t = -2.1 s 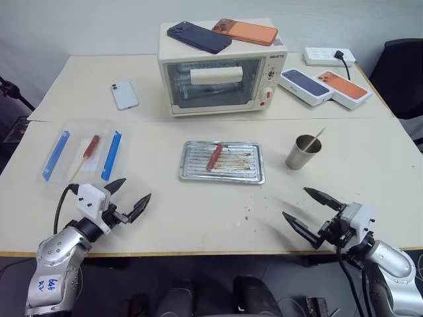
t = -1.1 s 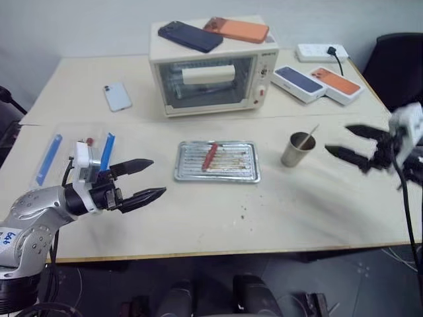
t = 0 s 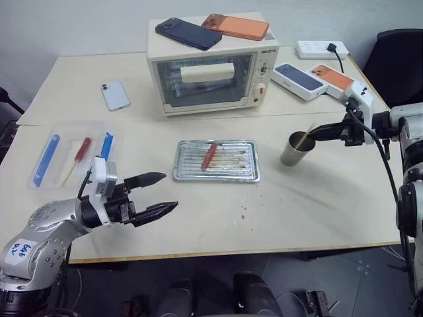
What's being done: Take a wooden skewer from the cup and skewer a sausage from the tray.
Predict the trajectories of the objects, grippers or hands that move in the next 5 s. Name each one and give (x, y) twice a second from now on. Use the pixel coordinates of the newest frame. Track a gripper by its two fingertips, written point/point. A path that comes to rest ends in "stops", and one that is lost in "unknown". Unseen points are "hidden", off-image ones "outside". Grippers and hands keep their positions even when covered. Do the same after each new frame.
wooden skewer: (300, 142) (297, 137) (300, 135) (296, 134) (274, 126) (251, 118) (227, 115) (223, 118) (219, 120) (166, 155) (135, 180)
left gripper: (167, 174)/(178, 203) (166, 174)/(178, 203) (165, 174)/(178, 202) (167, 170)/(180, 198) (174, 153)/(192, 180) (182, 135)/(203, 162) (198, 122)/(220, 147) (205, 122)/(220, 137) (213, 121)/(220, 128) (169, 152)/(173, 155) (137, 179)/(141, 181)
right gripper: (310, 131)/(308, 135) (310, 127)/(307, 131) (307, 122)/(299, 132) (296, 117)/(290, 127) (279, 109)/(275, 116) (261, 101)/(260, 105) (238, 99)/(239, 103) (238, 107)/(238, 111) (238, 116)/(237, 119) (288, 157)/(280, 170) (289, 164)/(278, 190)

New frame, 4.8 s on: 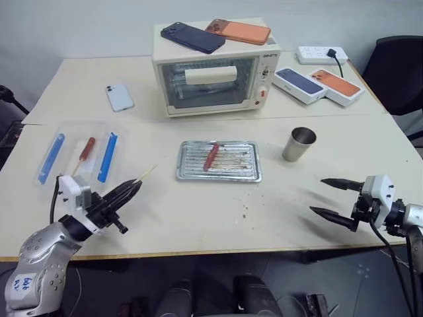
wooden skewer: (135, 181) (134, 180) (137, 180) (138, 180) (138, 179) (138, 178) (138, 178) (139, 178) (145, 182) (167, 200) (177, 203)
red sausage: (211, 157) (213, 157) (208, 157) (205, 157) (206, 156) (207, 155) (207, 155) (207, 156) (215, 154) (232, 186) (230, 195)
left gripper: (137, 179)/(142, 182) (135, 178)/(140, 181) (138, 178)/(143, 181) (139, 178)/(143, 180) (140, 177)/(144, 179) (140, 176)/(145, 179) (140, 176)/(145, 179) (141, 176)/(145, 178) (146, 180)/(150, 183) (167, 198)/(170, 203) (177, 200)/(179, 206)
right gripper: (321, 180)/(309, 207) (241, 141)/(231, 165) (209, 151)/(197, 166) (205, 153)/(198, 156) (204, 153)/(197, 157) (205, 154)/(197, 157) (207, 154)/(199, 158) (208, 153)/(201, 158) (217, 151)/(213, 157) (231, 184)/(232, 190) (228, 192)/(231, 199)

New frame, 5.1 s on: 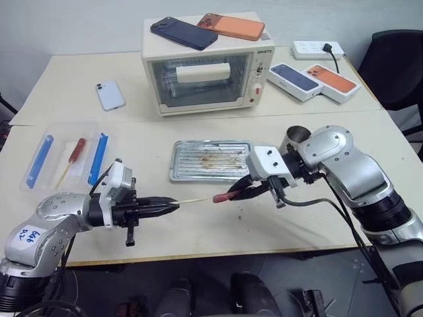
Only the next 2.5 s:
wooden skewer: (178, 203) (182, 203) (187, 202) (162, 190) (96, 162) (51, 153)
red sausage: (229, 195) (227, 195) (220, 197) (186, 181) (113, 140) (58, 130)
left gripper: (178, 200)/(180, 205) (181, 201)/(183, 206) (186, 200)/(188, 206) (162, 190)/(165, 194) (95, 165)/(100, 165) (50, 157)/(55, 157)
right gripper: (227, 193)/(229, 199) (225, 192)/(227, 199) (218, 194)/(220, 201) (225, 181)/(225, 197) (251, 149)/(246, 183) (264, 142)/(254, 179)

